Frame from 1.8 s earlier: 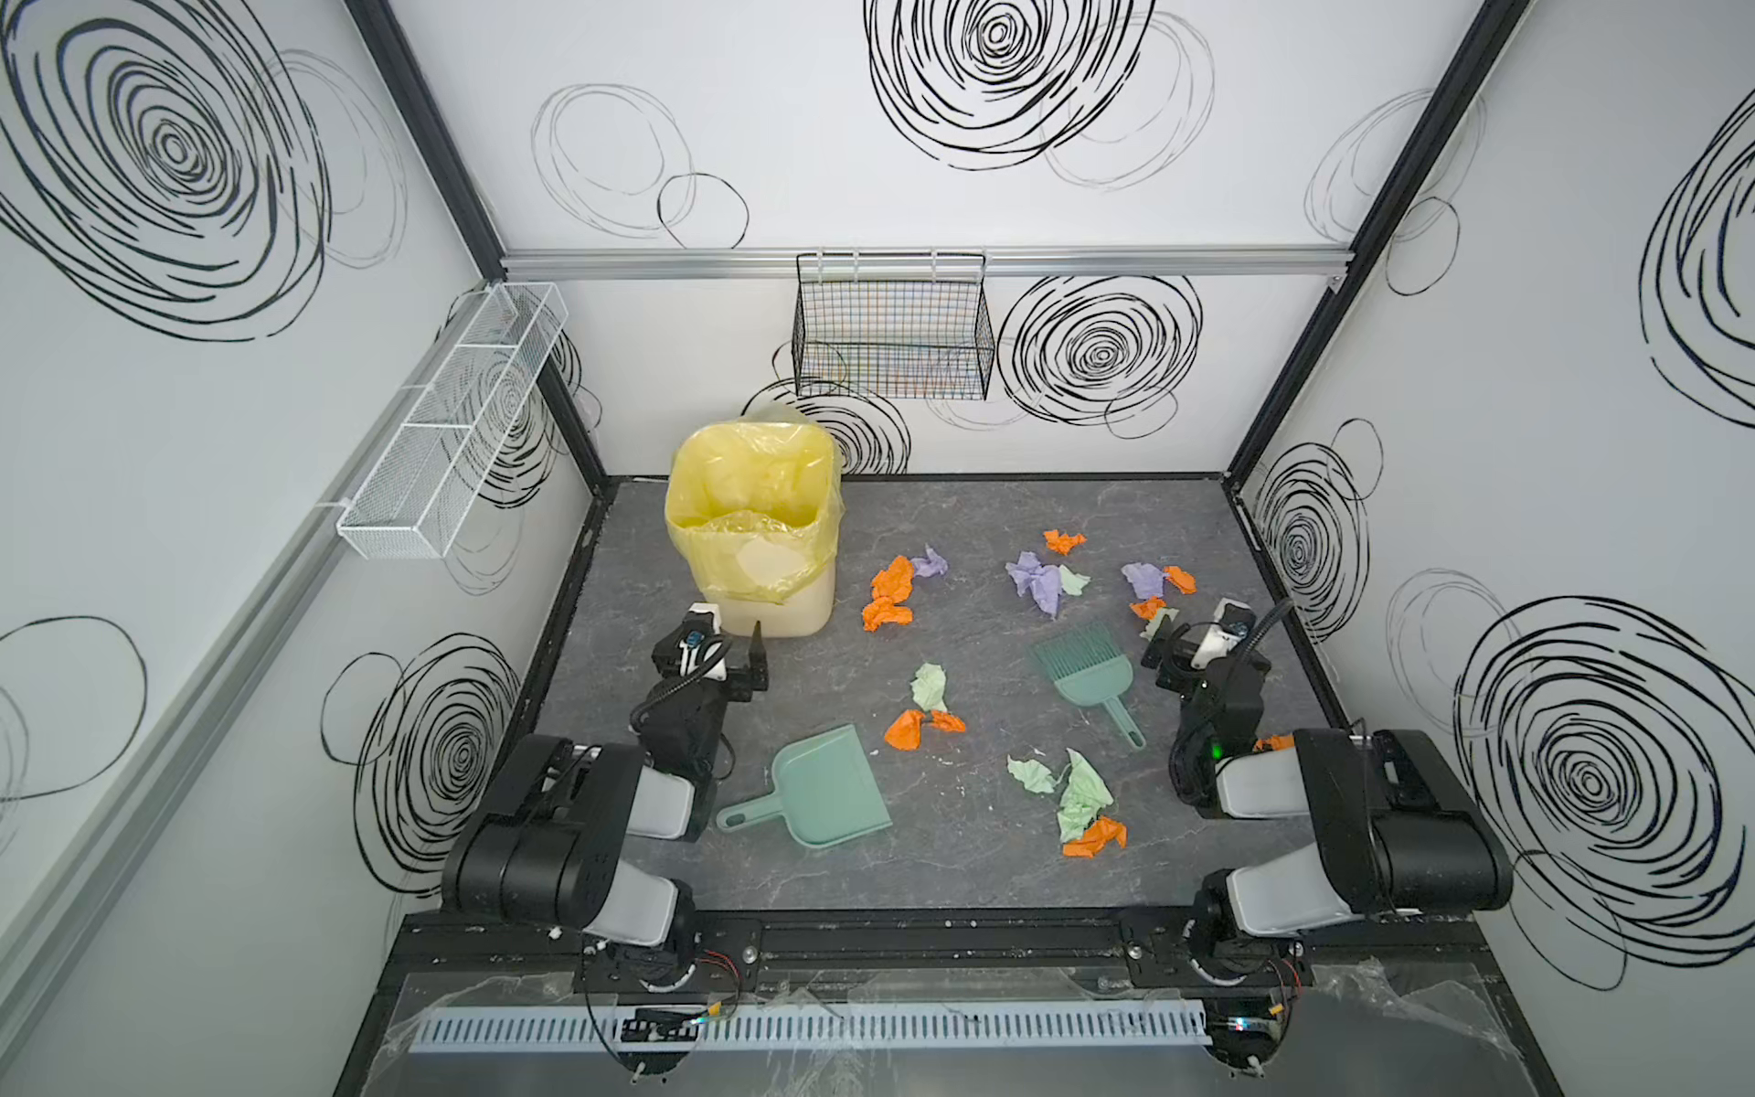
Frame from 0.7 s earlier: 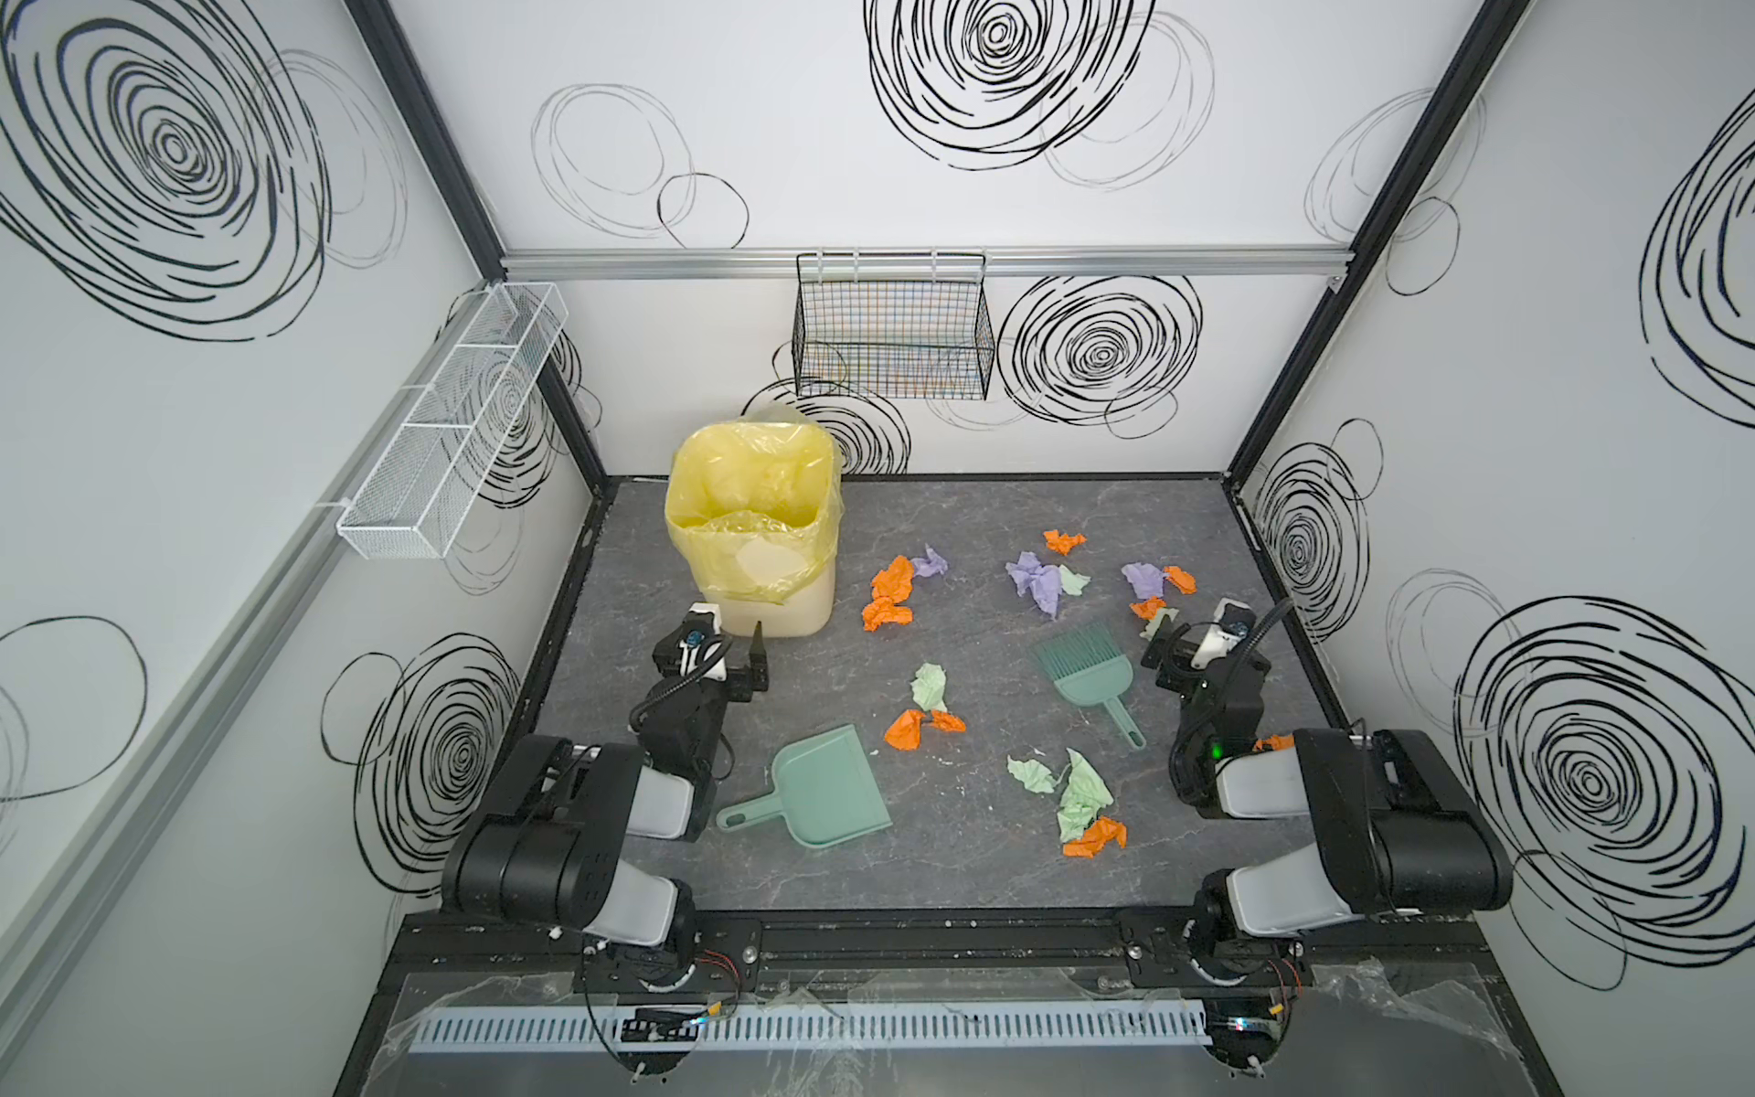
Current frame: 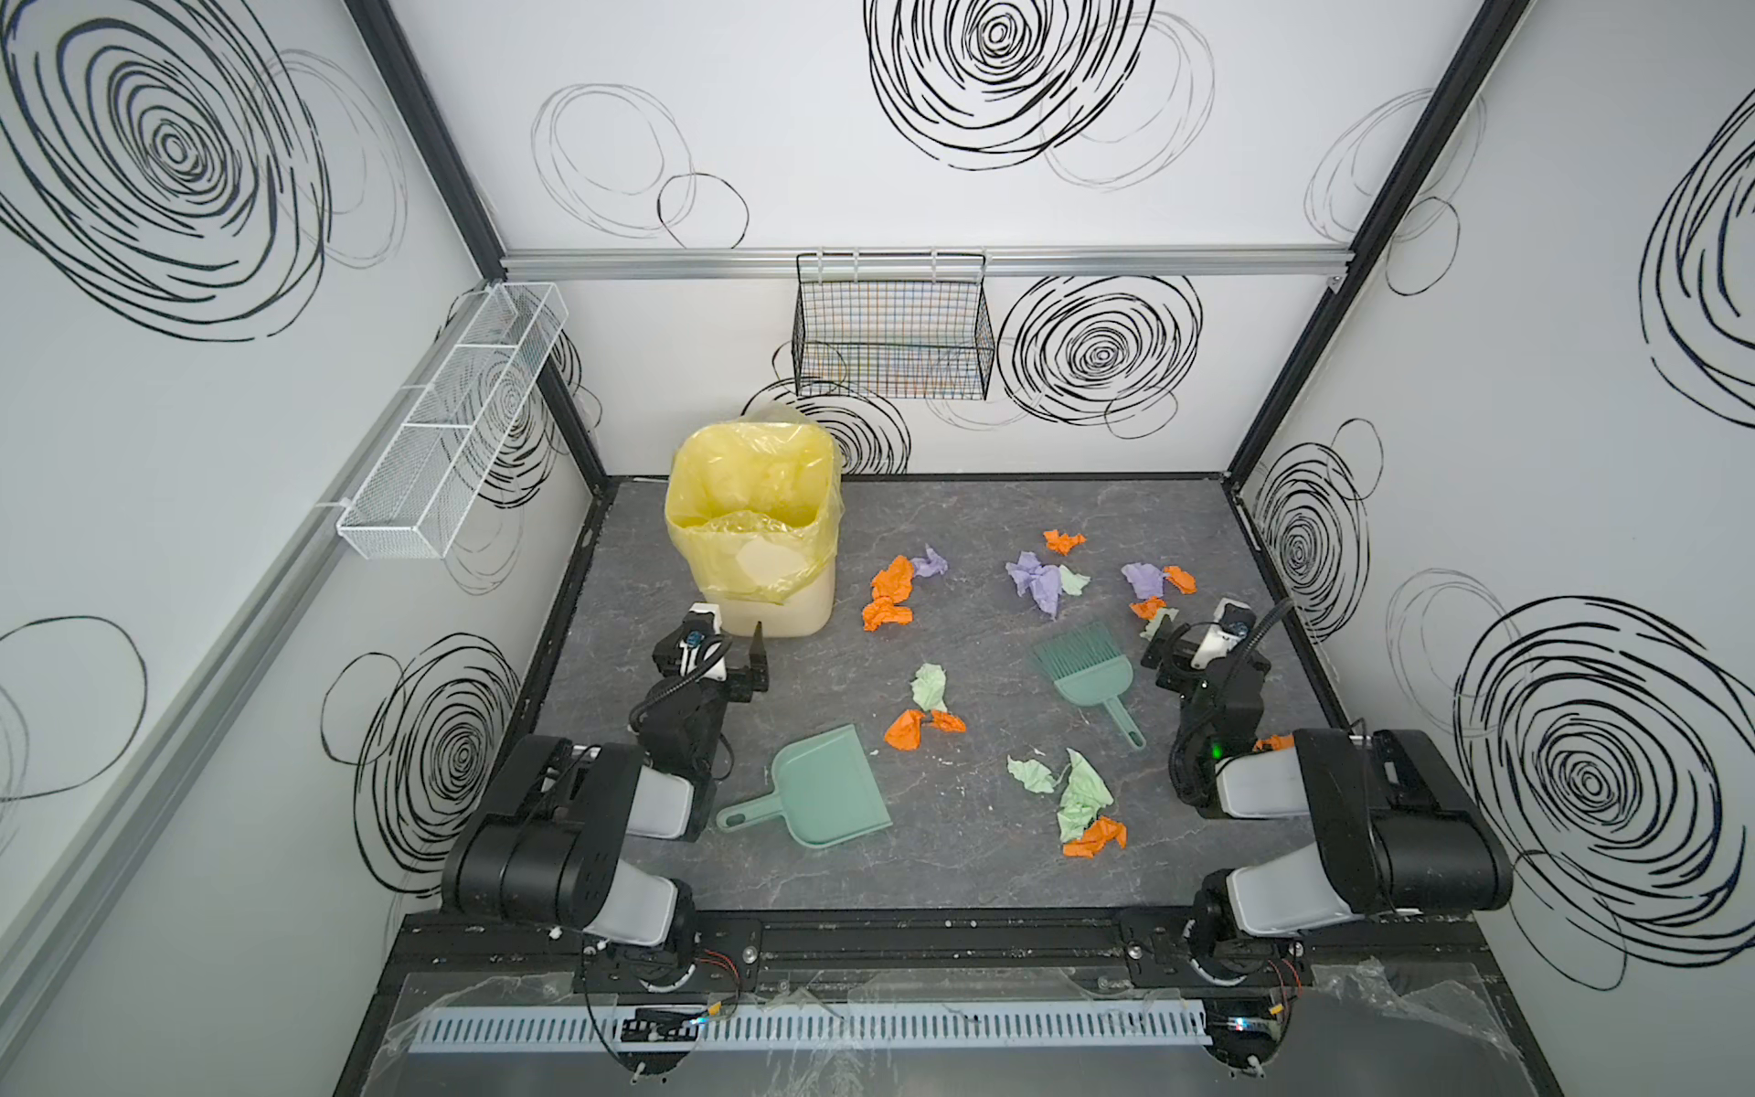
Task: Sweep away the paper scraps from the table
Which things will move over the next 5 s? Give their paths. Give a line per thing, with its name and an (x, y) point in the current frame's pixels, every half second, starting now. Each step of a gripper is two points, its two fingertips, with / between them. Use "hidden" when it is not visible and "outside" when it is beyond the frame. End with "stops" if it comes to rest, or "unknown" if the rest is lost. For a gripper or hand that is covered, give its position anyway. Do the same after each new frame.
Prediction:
green hand brush: (1091, 677) (1091, 677) (1091, 677) (1090, 677) (1087, 674) (1082, 664) (1074, 650) (1060, 630) (1045, 620) (1032, 611) (1018, 601)
left gripper: (686, 623)/(760, 623) (686, 623)/(760, 623) (686, 623)/(760, 623) (686, 623)/(760, 623) (684, 621)/(758, 621) (677, 614)/(753, 617) (701, 612)/(771, 625) (809, 626)/(853, 666) (903, 627)/(929, 682) (957, 618)/(980, 665) (987, 604)/(1008, 638)
right gripper: (1160, 617)/(1223, 628) (1174, 576)/(1226, 592) (1111, 682)/(1156, 684) (1102, 708)/(1139, 704) (1101, 717)/(1130, 709) (1097, 710)/(1119, 703) (1091, 701)/(1108, 696) (1081, 686)/(1097, 682) (1068, 679)/(1085, 676) (1055, 673)/(1071, 670) (1040, 664)/(1056, 661)

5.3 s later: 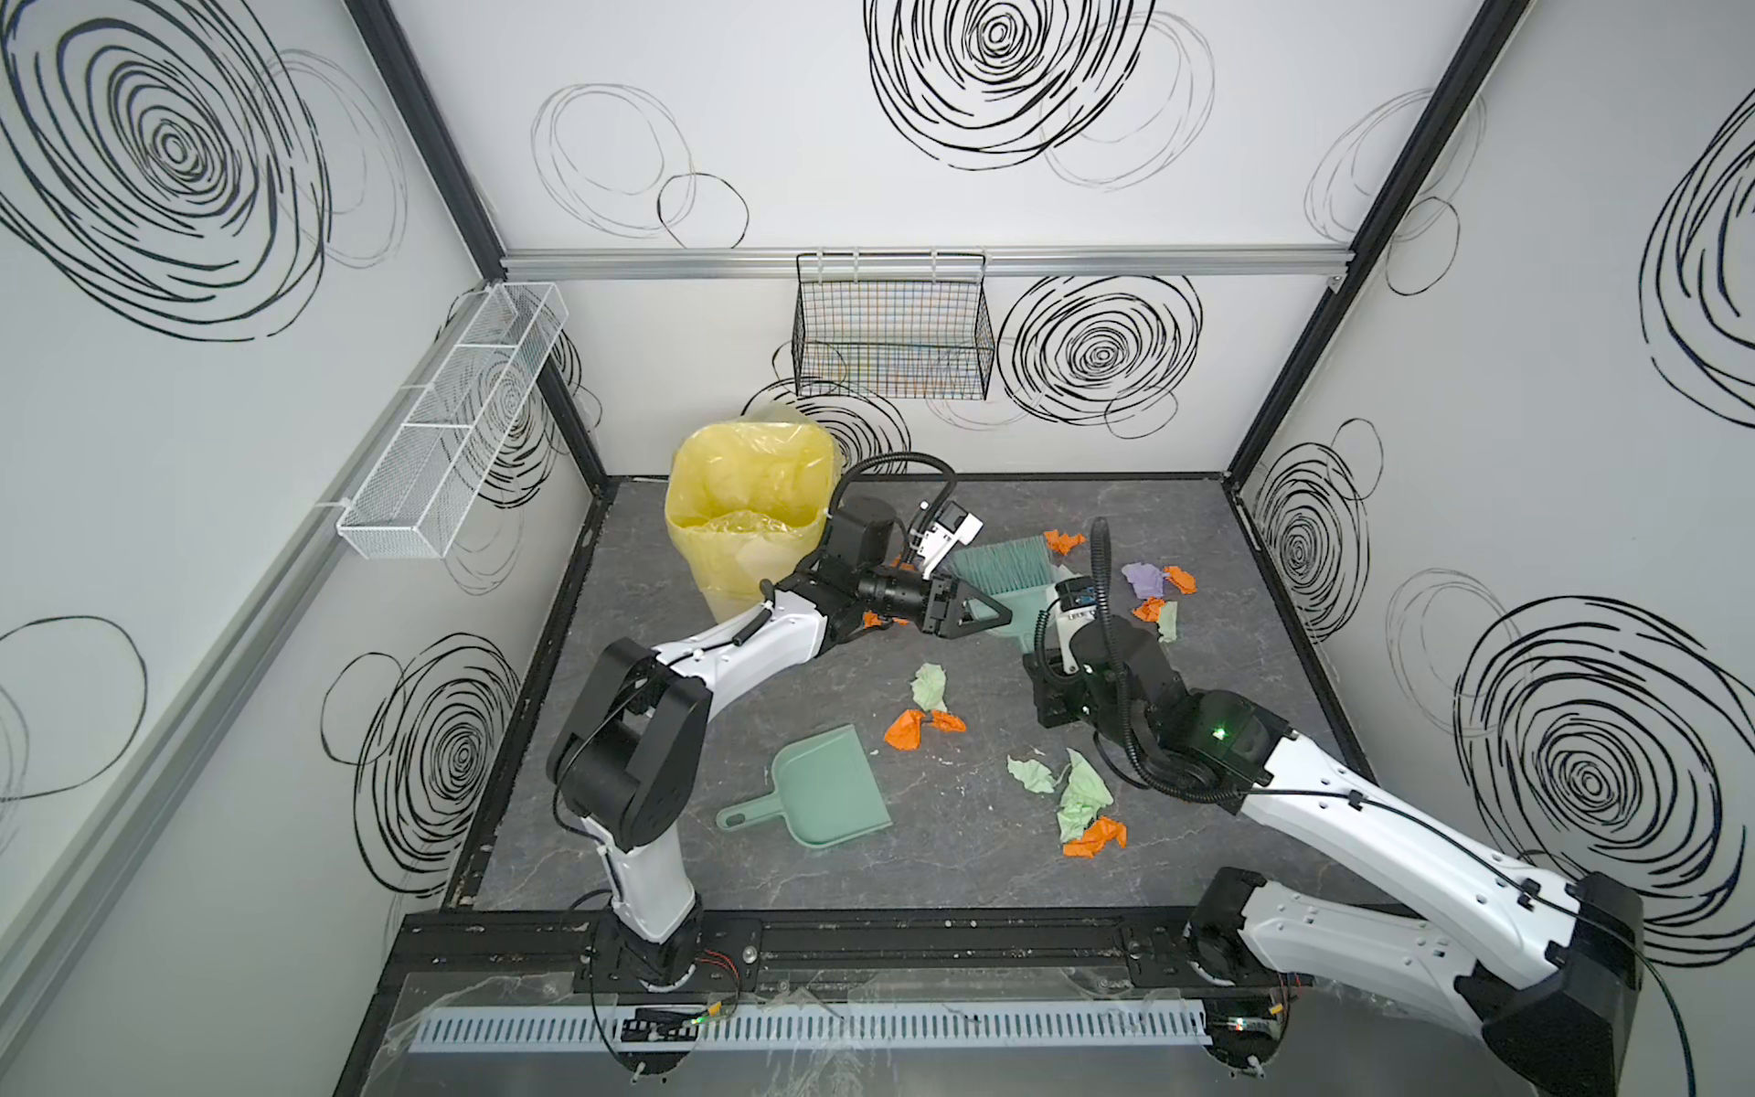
green hand brush: (1009, 598) (1018, 596) (1014, 587) (971, 532) (960, 520) (957, 518) (955, 516) (956, 516) (958, 515) (966, 515) (1009, 531)
left gripper: (995, 592)/(1012, 617) (998, 597)/(1012, 615) (994, 592)/(1005, 605) (961, 547)/(970, 558) (953, 539)/(962, 549) (953, 541)/(961, 550) (952, 543)/(960, 551) (953, 545)/(961, 553) (955, 546)/(963, 554) (958, 551)/(967, 563) (930, 576)/(948, 605)
right gripper: (1031, 661)/(1048, 658) (1027, 659)/(1043, 658) (1027, 649)/(1066, 653) (1076, 645)/(1103, 639) (1068, 627)/(1091, 618) (1045, 605)/(1066, 595) (1022, 583)/(1041, 572) (999, 575)/(1017, 564) (986, 572)/(1001, 563) (991, 572)/(1002, 566) (1032, 581)/(1043, 573)

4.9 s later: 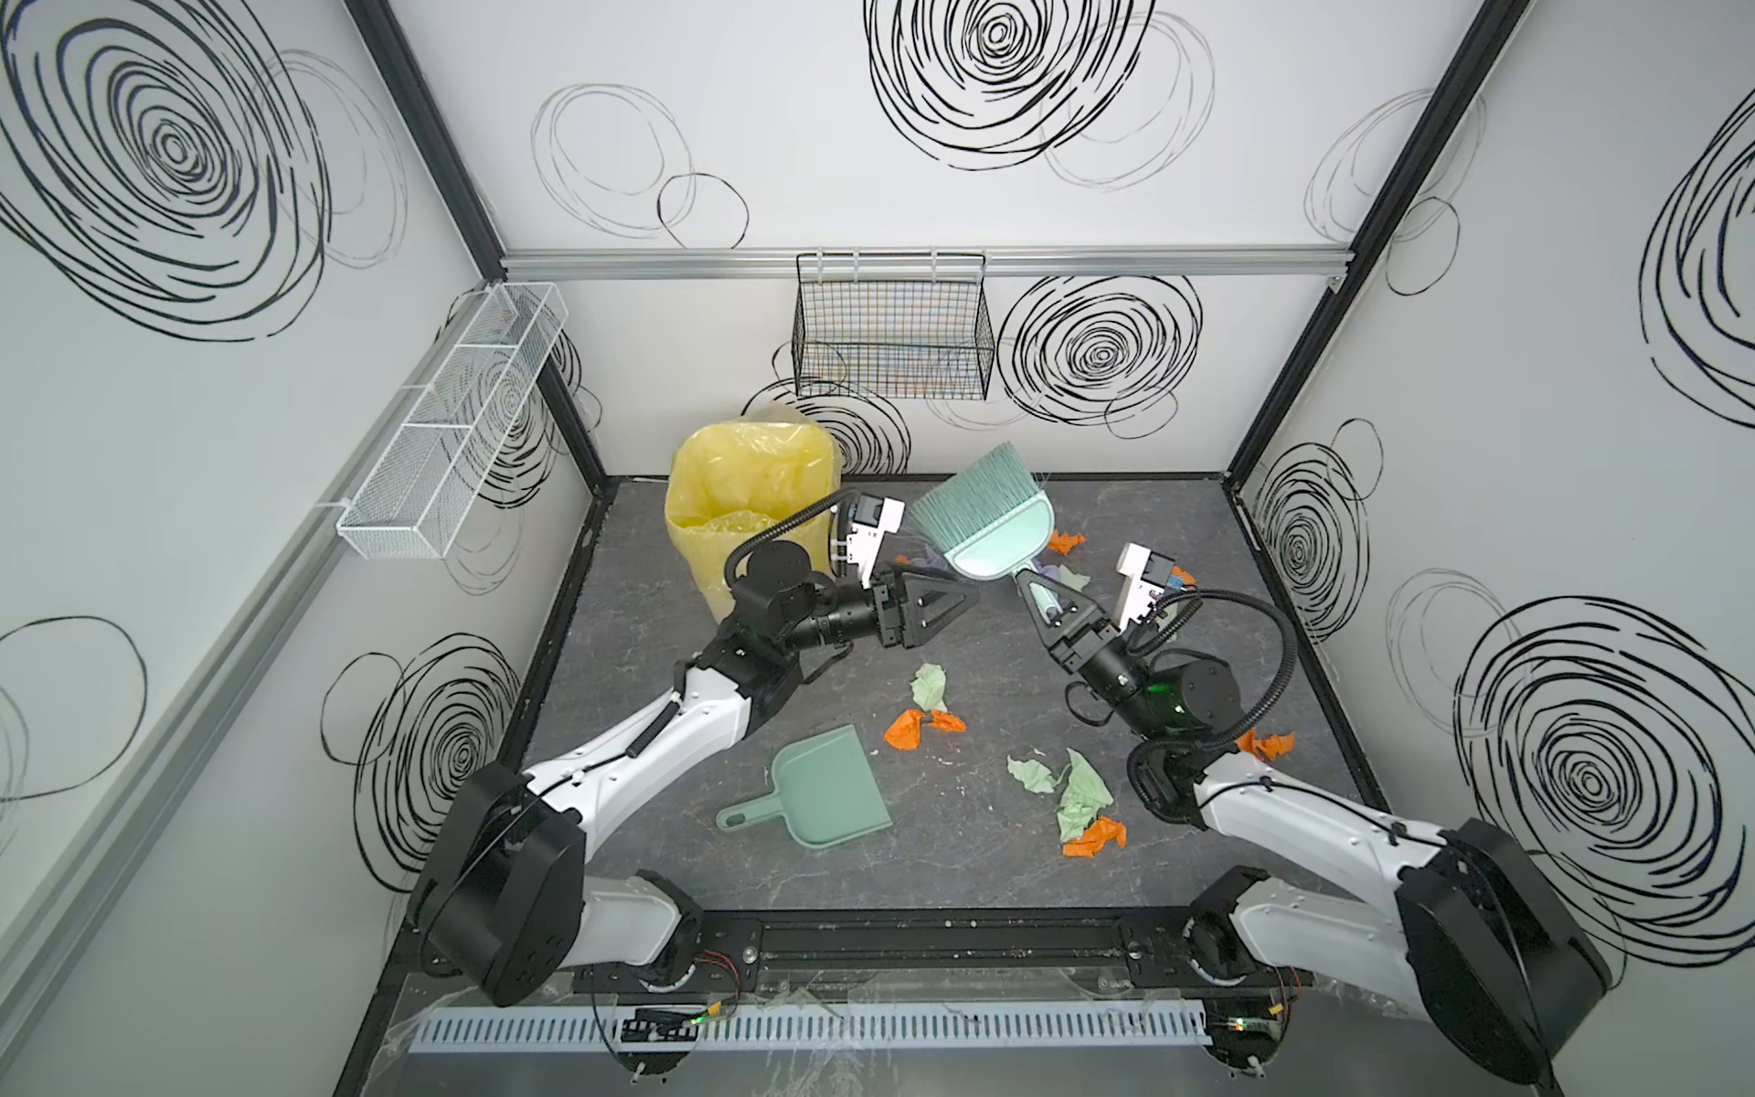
green hand brush: (993, 524) (1075, 559) (1064, 609) (1061, 612) (1058, 617) (1058, 617) (1058, 618) (1055, 620) (1049, 603) (994, 562) (912, 543)
left gripper: (960, 573)/(976, 601) (812, 587)/(836, 623) (732, 739)/(748, 785) (753, 787)/(765, 841) (768, 790)/(779, 835) (772, 792)/(782, 827) (773, 796)/(781, 817) (773, 798)/(779, 812) (769, 794)/(774, 807) (756, 790)/(762, 804) (746, 795)/(751, 809)
right gripper: (1017, 576)/(1028, 568) (1091, 603)/(1102, 595) (1080, 645)/(1091, 637) (1077, 648)/(1088, 640) (1075, 653)/(1086, 645) (1075, 655)/(1086, 647) (1074, 655)/(1085, 647) (1072, 655)/(1083, 647) (1064, 635)/(1074, 625) (1012, 583)/(1019, 572) (936, 554)/(941, 544)

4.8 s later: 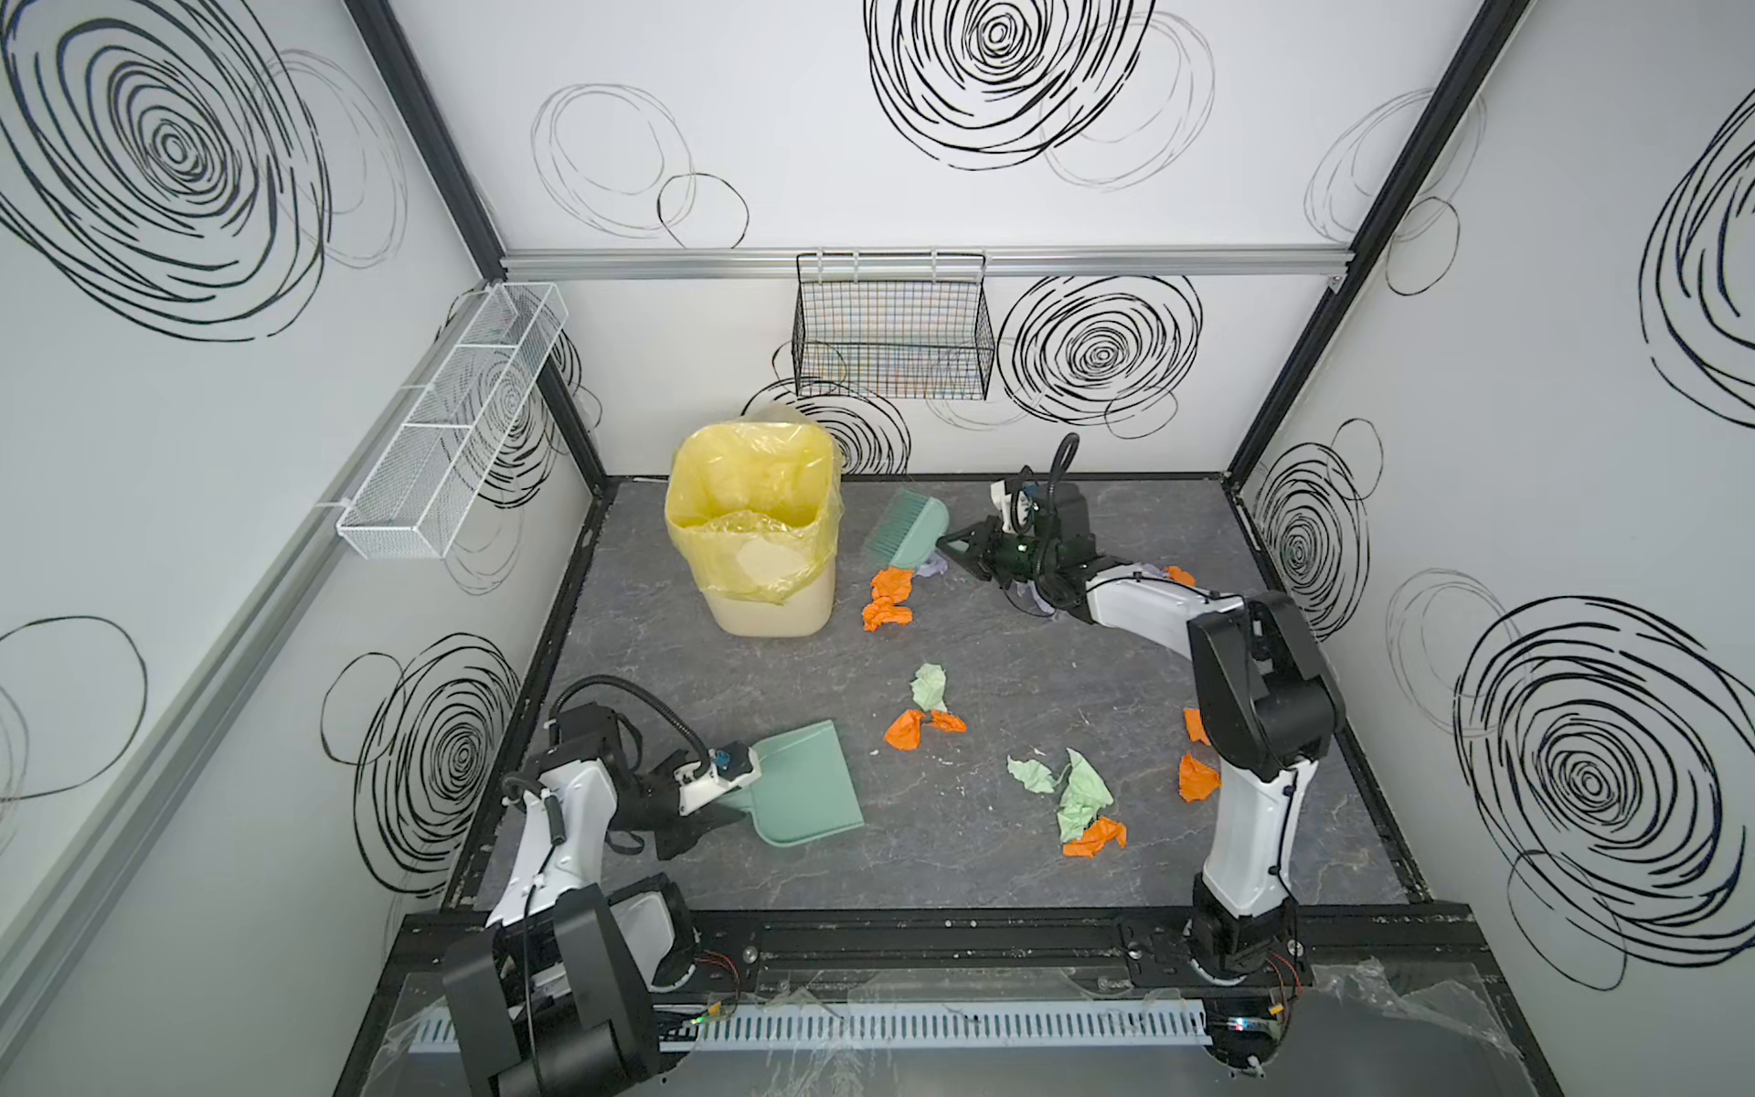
green hand brush: (913, 535) (914, 560) (960, 603) (1015, 603) (1086, 529) (1041, 550) (1002, 586) (973, 623) (932, 664) (897, 677) (882, 687)
green dustpan: (790, 784) (790, 784) (790, 784) (790, 776) (803, 743) (801, 739) (803, 738) (813, 740) (828, 743) (842, 740) (849, 738)
large orange paper scrap: (894, 581) (894, 592) (935, 634) (954, 650) (954, 650) (954, 650) (954, 650) (943, 657) (908, 664) (880, 686) hidden
orange paper scrap: (886, 614) (886, 616) (894, 644) (913, 661) (913, 661) (913, 661) (913, 661) (908, 663) (886, 658) (853, 661) (848, 661)
small purple paper scrap: (930, 562) (930, 568) hidden (990, 636) (990, 631) (990, 631) (988, 634) (974, 655) (946, 686) (913, 721) (872, 721)
large purple paper scrap: (1045, 587) hidden (1045, 587) (1045, 587) (1045, 587) (1045, 591) (1026, 611) (1017, 642) (1006, 686) (965, 719) (963, 743)
small green paper scrap: hidden hidden hidden (1072, 581) (1072, 581) hidden hidden hidden hidden (979, 697) (964, 716)
green paper scrap: (930, 686) (930, 686) (930, 686) (935, 705) (935, 705) (935, 705) (935, 705) (935, 705) (924, 705) (894, 740) (882, 748)
orange paper scrap: (905, 730) (905, 730) (905, 730) (897, 735) (897, 735) (897, 735) (897, 735) (897, 735) (899, 735) (883, 762) (890, 770)
small orange paper scrap: (946, 721) (946, 721) (946, 721) (943, 740) (943, 740) (943, 740) (943, 740) (943, 740) (943, 740) (932, 765) (935, 777)
left gripper: (746, 795)/(751, 809) (746, 795)/(751, 809) (746, 795)/(751, 809) (743, 787)/(749, 801) (760, 751)/(765, 765) (760, 749)/(765, 763) (761, 749)/(767, 762) (772, 751)/(777, 764) (784, 751)/(790, 765) (798, 749)/(803, 762) (808, 746)/(813, 760)
right gripper: (938, 548)/(943, 538) (935, 568)/(941, 560) (976, 612)/(982, 603) (1034, 617)/(1042, 609) (1080, 518)/(1091, 516) (1033, 539)/(1044, 536) (992, 573)/(1003, 569) (961, 607)/(972, 602) (916, 647)/(927, 642) (880, 661)/(891, 655) (866, 673)/(877, 668)

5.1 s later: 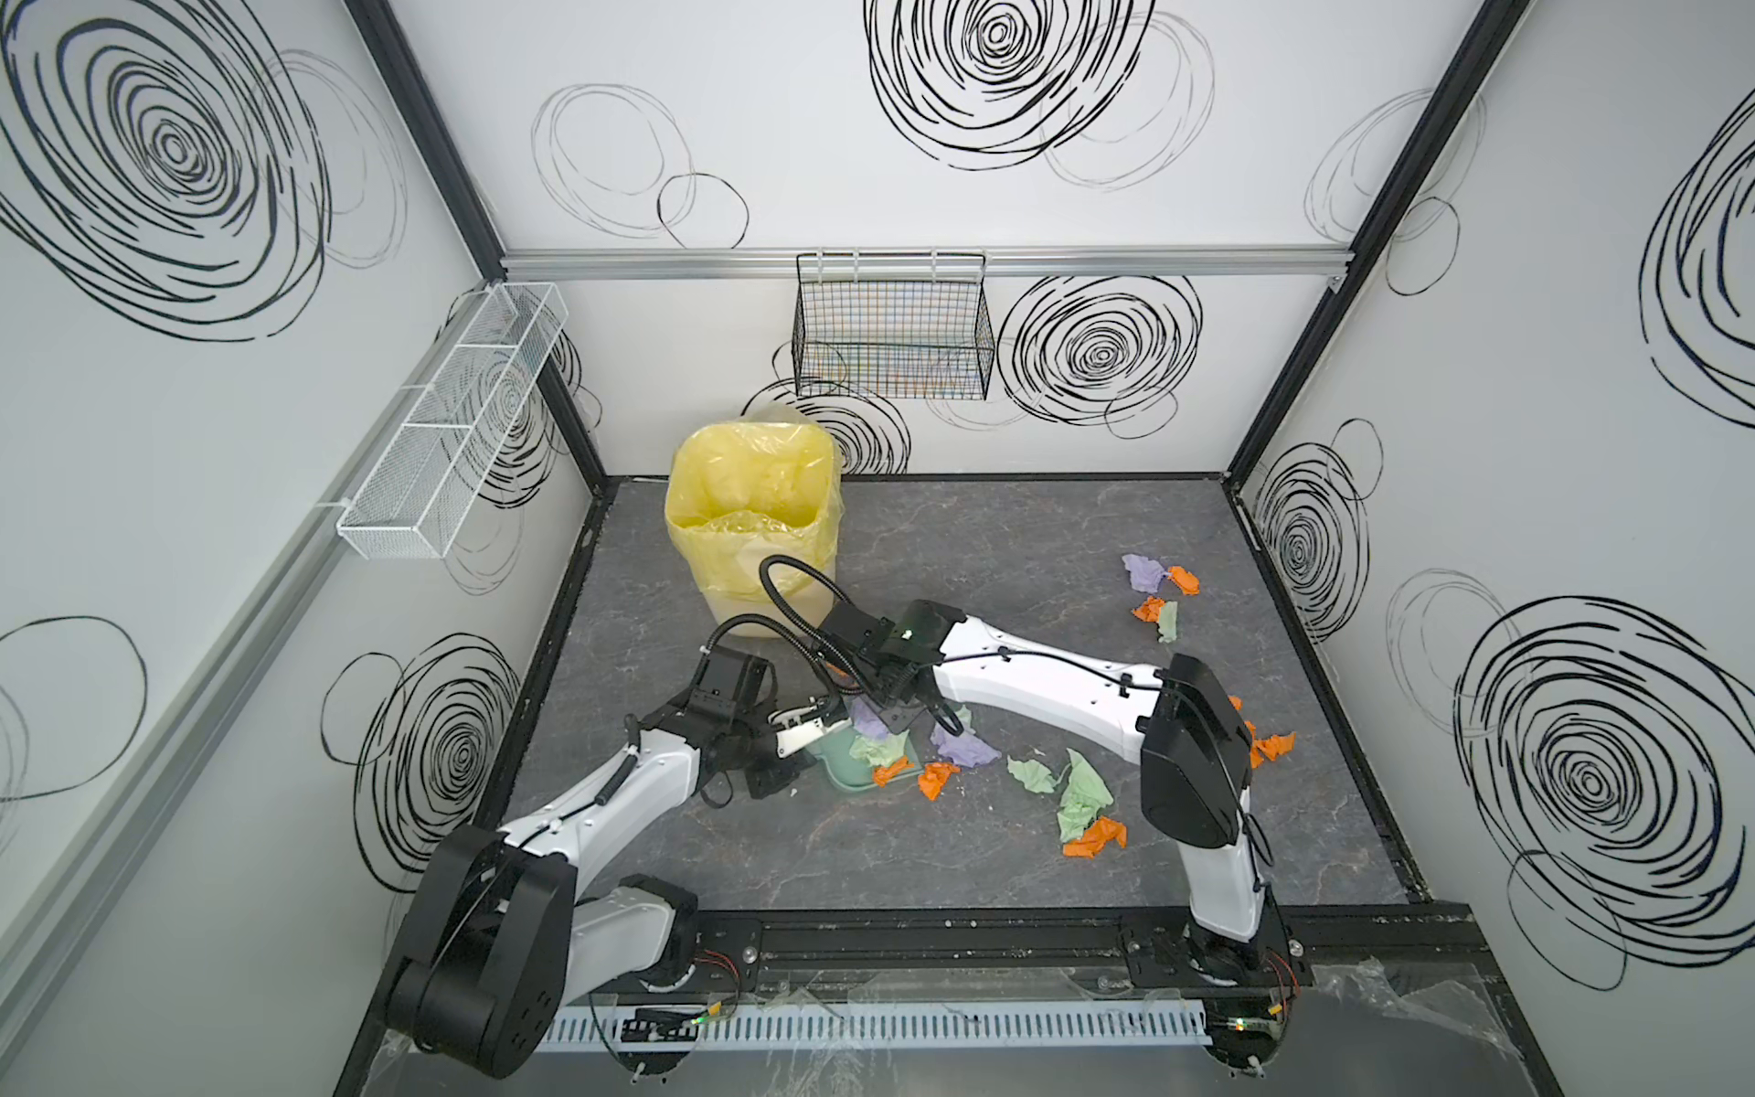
green hand brush: (880, 688) (878, 698) (917, 695) (947, 716) (941, 749) (904, 751) (886, 734) (920, 697) (1002, 660) (1060, 642) (1069, 646)
green dustpan: (850, 738) (852, 738) (844, 760) (844, 791) (862, 803) (873, 797) (879, 791) (887, 783) (893, 768) (883, 741) (867, 700)
small purple paper scrap: (867, 721) (853, 740) (846, 772) (845, 807) (859, 816) (865, 810) (869, 805) (878, 795) (885, 777) (877, 749) (855, 715)
purple paper scrap: hidden hidden hidden (839, 757) (856, 760) hidden hidden (883, 738) (883, 722) (872, 690) (847, 652)
large purple paper scrap: (962, 746) (956, 757) (956, 762) (950, 760) (930, 768) hidden (902, 787) (915, 776) (927, 734) (930, 695) (919, 658)
small orange paper scrap: hidden hidden (858, 749) (860, 777) (875, 787) (879, 782) (880, 777) (891, 763) (901, 744) (896, 712) (872, 674)
small green paper scrap: (962, 719) hidden (935, 740) hidden hidden hidden hidden (943, 779) (965, 768) stops
green paper scrap: (880, 749) (887, 751) (880, 767) (877, 801) (895, 812) (899, 814) (902, 808) (915, 802) (923, 774) (920, 742) (901, 704)
orange paper scrap: (891, 771) (889, 771) (880, 795) (877, 834) (893, 844) (903, 838) (907, 830) (919, 824) (926, 805) (918, 777) (898, 742)
small orange paper scrap: (935, 779) (937, 790) (938, 793) (938, 793) (938, 795) (938, 814) (931, 811) (943, 802) (953, 781) (956, 750) (935, 761)
green paper scrap: (1031, 773) (1031, 773) (1031, 773) (1031, 773) (1026, 774) (985, 783) (963, 798) stops
left gripper: (809, 746)/(814, 760) (811, 746)/(817, 760) (801, 766)/(806, 779) (800, 795)/(803, 808) (816, 800)/(818, 814) (826, 794)/(829, 808) (833, 788)/(835, 802) (840, 783)/(843, 796) (842, 766)/(845, 780) (831, 738)/(834, 752) (806, 699)/(809, 713)
right gripper: (864, 675)/(875, 669) (857, 684)/(868, 678) (897, 679)/(908, 674) (923, 697)/(934, 692) (912, 728)/(922, 722) (879, 734)/(890, 728) (865, 720)/(876, 714) (908, 692)/(919, 686) (1004, 683)/(1015, 678) (1063, 676)/(1074, 671) (1077, 677)/(1088, 671)

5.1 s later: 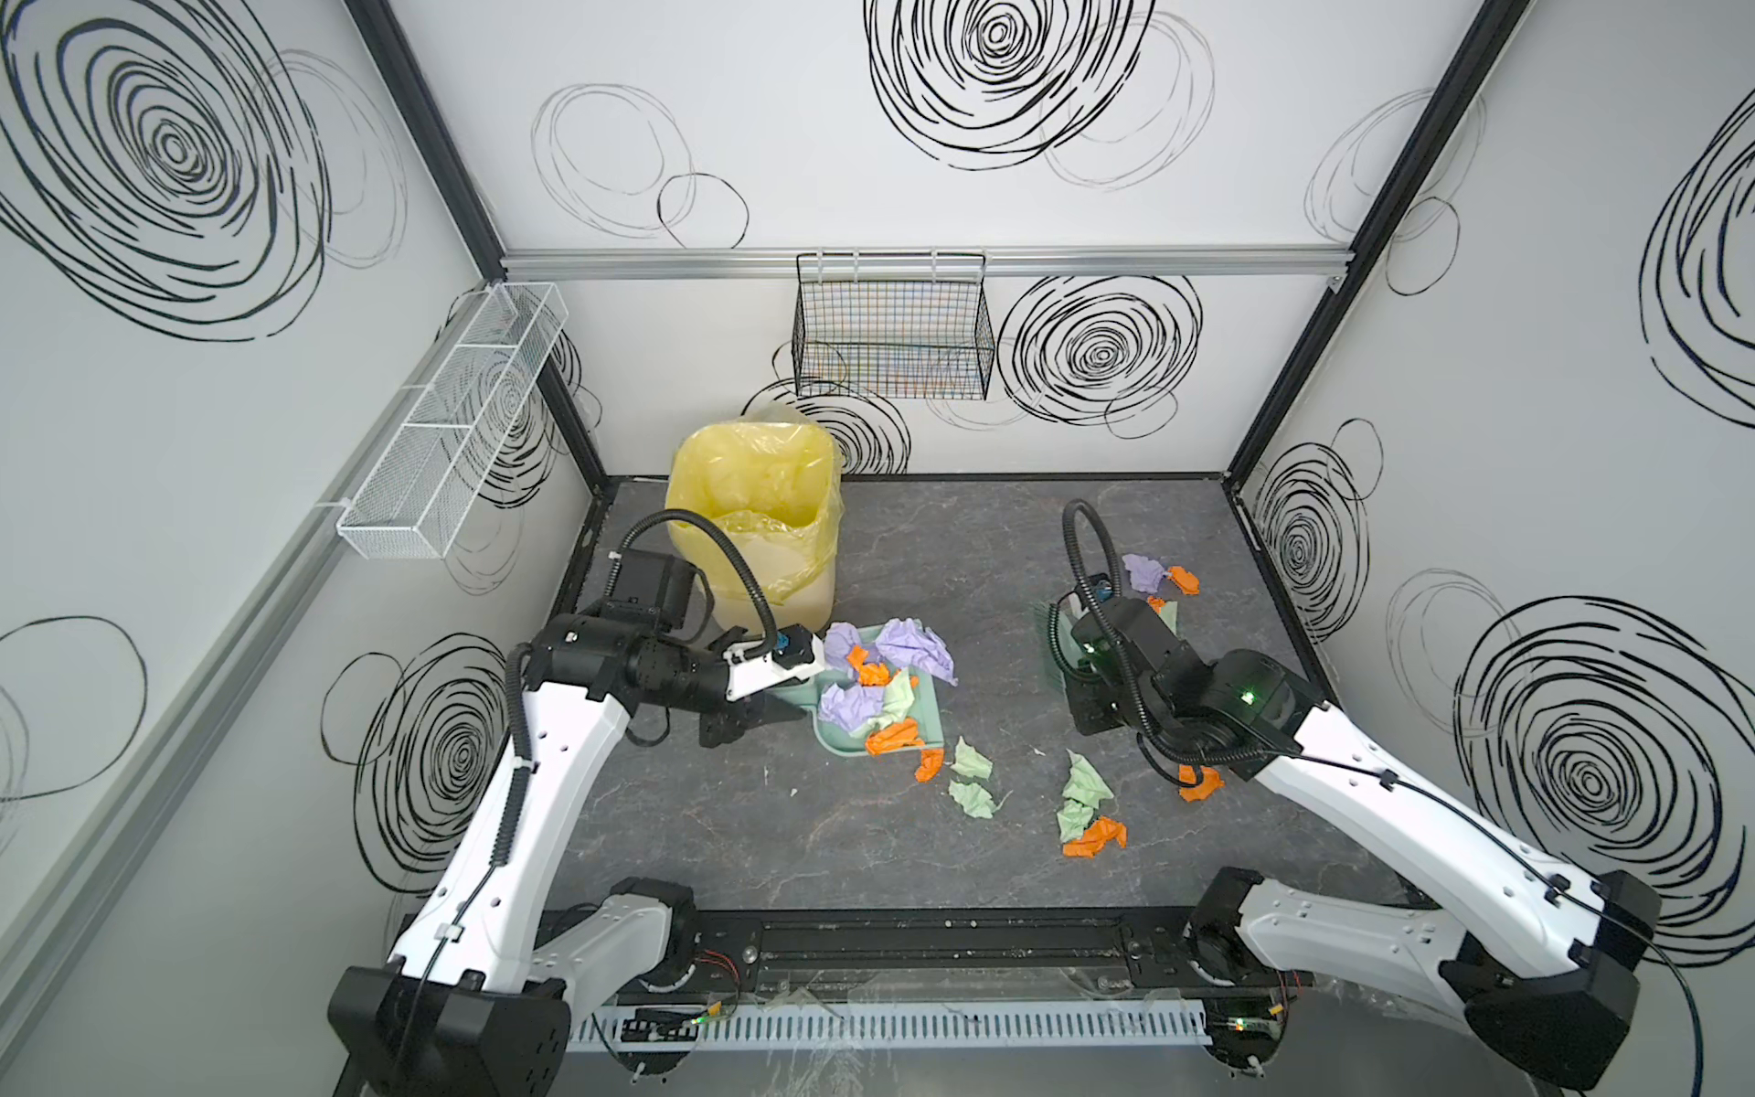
green hand brush: (1069, 647) (1061, 655) (1053, 661) (1048, 666) (1045, 672) (1039, 664) (971, 624) (891, 650) (881, 686) (930, 715) (979, 743)
green dustpan: (864, 691) (836, 612) (795, 510) (732, 442) (716, 436) (691, 420) (686, 420) (689, 492) (740, 630) (775, 663) (809, 697)
large orange paper scrap: hidden (869, 697) (864, 691) (864, 691) (864, 691) (864, 691) (864, 691) (867, 692) (897, 697) (960, 705) (1023, 713)
orange paper scrap: hidden hidden (850, 658) (850, 658) (850, 658) (850, 658) (850, 658) (850, 658) hidden hidden (1020, 686)
small purple paper scrap: (850, 708) (823, 634) (784, 529) (729, 461) (721, 461) (743, 485) hidden hidden hidden hidden hidden
purple paper scrap: (842, 644) (812, 576) (765, 480) (705, 431) (718, 431) (740, 433) hidden hidden hidden hidden hidden
large purple paper scrap: (916, 650) (924, 598) (897, 738) (897, 738) (897, 738) (897, 738) (897, 738) (897, 738) (914, 748) (957, 773) (1001, 798)
small orange paper scrap: (867, 666) (842, 592) (795, 491) (735, 425) (746, 428) (746, 450) hidden hidden hidden hidden hidden
small green paper scrap: (971, 762) (971, 765) (971, 765) (971, 765) (971, 765) (971, 765) (971, 765) (971, 765) (980, 768) (1004, 776) (1028, 784)
green paper scrap: (897, 697) (872, 620) (828, 510) (768, 439) (760, 444) (782, 499) hidden hidden hidden hidden hidden
orange paper scrap: (894, 735) (867, 658) (831, 546) (776, 472) (762, 477) hidden hidden hidden hidden hidden hidden
small orange paper scrap: (930, 765) (930, 760) (930, 762) (930, 762) (930, 762) (930, 762) (930, 762) (930, 762) (938, 771) (958, 791) (979, 812)
green paper scrap: (971, 798) (971, 798) (971, 798) (971, 798) (971, 798) (971, 798) (971, 798) (971, 798) (978, 804) (995, 820) (1012, 836)
left gripper: (801, 691)/(803, 705) (776, 620)/(779, 634) (735, 524)/(740, 538) (680, 447)/(686, 461) (672, 450)/(677, 463) (655, 455)/(661, 469) (651, 453)/(656, 466) (642, 522)/(648, 535) (686, 645)/(691, 659) (721, 675)/(727, 689) (757, 705)/(762, 719)
right gripper: (1078, 677)/(1089, 672) (1075, 680)/(1086, 675) (1069, 683)/(1080, 677) (1067, 688)/(1078, 683) (1064, 691)/(1075, 686) (1058, 683)/(1069, 677) (987, 649)/(995, 638) (910, 663)/(918, 652) (902, 688)/(909, 677) (955, 716)/(962, 705) (1009, 743)/(1015, 732)

